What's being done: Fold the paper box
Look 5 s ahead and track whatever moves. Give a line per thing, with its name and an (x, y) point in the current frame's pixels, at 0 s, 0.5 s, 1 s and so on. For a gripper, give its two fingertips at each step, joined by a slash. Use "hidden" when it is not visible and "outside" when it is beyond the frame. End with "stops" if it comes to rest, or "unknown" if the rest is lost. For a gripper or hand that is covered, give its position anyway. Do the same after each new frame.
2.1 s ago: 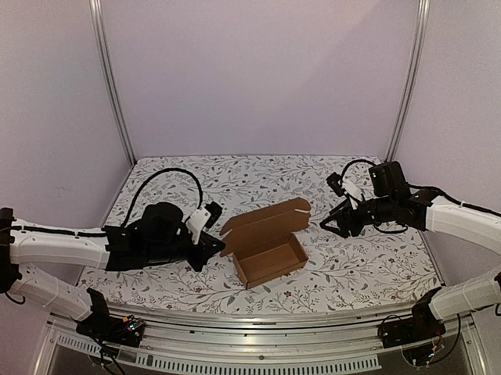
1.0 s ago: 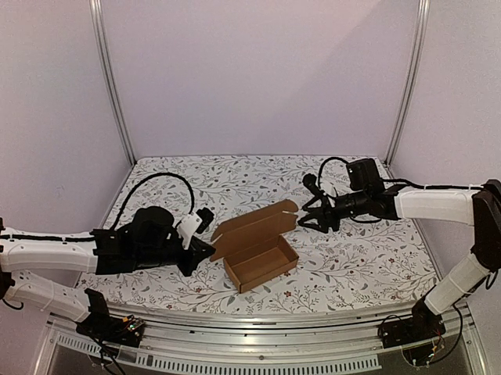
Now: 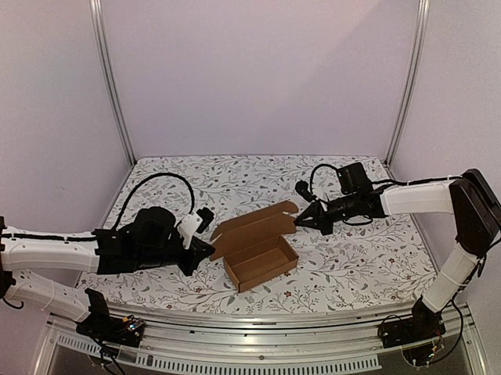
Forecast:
brown cardboard box: (257, 246) (254, 245) (255, 244) (252, 246) (251, 247) (251, 249) (250, 253) (250, 256) (250, 259) (253, 261) (261, 262)
robot's left gripper: (213, 250)/(213, 250) (212, 245)/(212, 245) (215, 244)/(215, 244) (212, 246)/(213, 246) (213, 246)/(213, 246) (214, 246)/(214, 246) (216, 249)/(216, 249) (218, 254)/(218, 254) (221, 257)/(221, 257) (223, 259)/(223, 259) (226, 261)/(226, 261)
robot's right gripper: (296, 222)/(296, 222) (296, 230)/(296, 230) (291, 231)/(291, 231) (292, 235)/(292, 235) (291, 236)/(292, 236) (286, 240)/(286, 240) (283, 247)/(283, 247) (281, 253)/(282, 253) (281, 257)/(281, 257) (280, 262)/(290, 257) (296, 252)/(310, 244)

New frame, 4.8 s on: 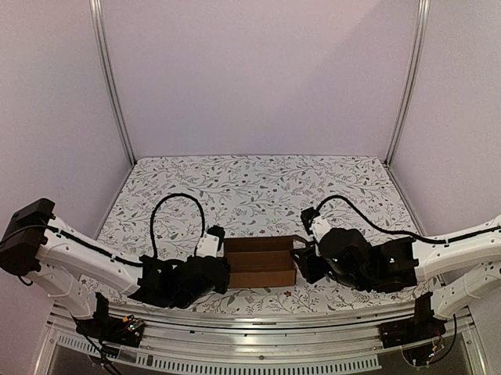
brown cardboard box: (260, 262) (262, 264) (266, 264) (274, 265) (282, 267) (282, 270) (279, 270) (279, 271) (282, 273) (283, 276) (283, 277)
robot's left gripper: (225, 260)/(225, 260) (228, 260)/(228, 260) (232, 259)/(232, 259) (245, 257)/(245, 257) (247, 258)/(254, 261) (238, 260)/(258, 270) (224, 270)/(240, 281) (238, 237)/(245, 241) (254, 238)/(259, 240) (251, 257)/(256, 259) (250, 255)/(255, 257)
robot's right gripper: (291, 253)/(305, 246) (300, 233)/(308, 227) (272, 217)/(272, 217) (268, 228)/(269, 228) (274, 241)/(274, 241) (277, 250)/(277, 249) (275, 250)/(275, 250) (278, 250)/(278, 250) (282, 252)/(282, 252) (285, 255)/(285, 255) (289, 253)/(289, 253)

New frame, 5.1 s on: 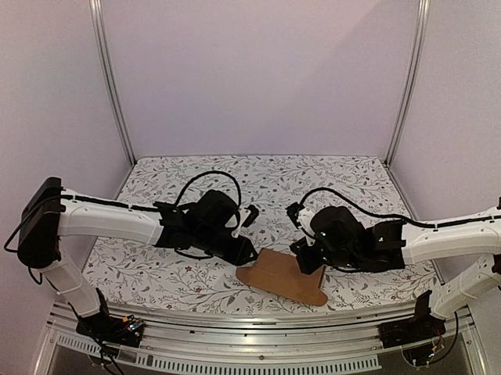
brown cardboard box: (283, 277) (283, 279) (280, 277) (283, 278) (283, 278) (281, 276) (278, 275) (271, 275) (266, 274) stops
robot's left gripper: (250, 254)/(256, 256) (256, 258)/(263, 261) (256, 259)/(262, 262) (250, 245)/(261, 250) (248, 249)/(261, 253) (251, 262)/(263, 264) (249, 265)/(260, 266) (236, 263)/(248, 264) (225, 263)/(239, 263) (224, 270)/(241, 265) (234, 270)/(248, 262)
robot's right gripper: (292, 248)/(292, 248) (304, 274)/(304, 274) (300, 281)/(300, 281) (309, 272)/(317, 267) (322, 266)/(342, 261) (316, 275)/(332, 277) (310, 270)/(319, 273) (305, 267)/(305, 267) (299, 263)/(300, 263) (300, 262)/(300, 262) (304, 262)/(304, 263)

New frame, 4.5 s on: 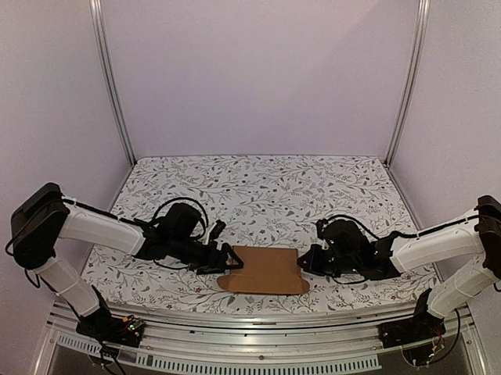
brown cardboard box: (265, 271) (266, 270) (267, 268) (266, 266) (262, 264) (258, 261) (255, 258) (251, 254) (250, 257) (251, 259) (255, 247)
robot's left gripper: (224, 269)/(242, 265) (234, 270)/(248, 261) (240, 267)/(248, 260) (241, 266)/(248, 258) (232, 260)/(237, 251) (232, 260)/(232, 248) (230, 264)/(229, 251) (226, 254)/(222, 242) (227, 256)/(222, 245) (228, 258)/(222, 247) (228, 252)/(217, 238)
robot's right gripper: (300, 262)/(300, 262) (304, 262)/(304, 262) (304, 262)/(305, 262) (306, 262)/(310, 263) (310, 246)/(335, 236) (314, 257)/(325, 216) (316, 273)/(311, 229) (305, 277)/(296, 242) (292, 268)/(282, 244) (290, 262)/(284, 249) (292, 259)/(288, 244)

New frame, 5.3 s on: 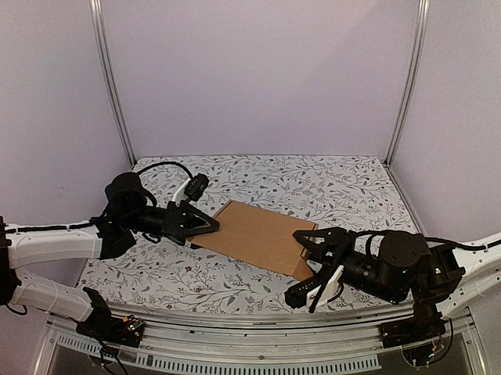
brown cardboard box: (258, 238) (261, 246) (263, 255) (255, 265) (251, 266) (249, 266) (247, 266) (245, 266) (244, 265) (245, 266) (248, 267)
robot's left gripper: (226, 235)/(218, 225) (207, 228)/(214, 227) (197, 225)/(205, 228) (195, 237)/(207, 241) (195, 245)/(204, 248) (202, 251)/(205, 253) (207, 254)/(207, 254) (206, 254)/(206, 254) (209, 250)/(209, 250) (209, 255)/(209, 255) (211, 259)/(211, 259)
robot's right gripper: (294, 256)/(293, 237) (299, 272)/(301, 250) (294, 272)/(298, 251) (281, 285)/(283, 267) (277, 285)/(279, 268) (277, 285)/(279, 268) (275, 285)/(277, 268) (268, 284)/(272, 268) (267, 283)/(271, 267) (267, 283)/(272, 267) (268, 279)/(275, 260)

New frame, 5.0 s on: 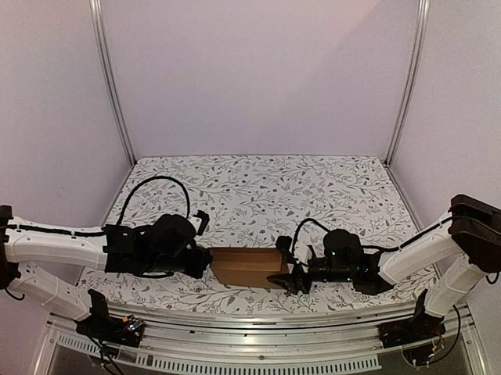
brown cardboard box: (248, 267) (248, 272) (250, 270) (250, 269) (250, 269) (250, 269) (250, 269) (249, 267) (247, 262) (246, 257) (246, 256)
robot's right gripper: (268, 278)/(276, 258) (284, 273)/(295, 245) (294, 264)/(303, 247) (290, 255)/(297, 245) (286, 257)/(292, 249) (287, 255)/(291, 249) (286, 261)/(290, 257) (286, 257)/(286, 257) (280, 248)/(280, 248) (273, 240)/(273, 240) (269, 239)/(269, 239)

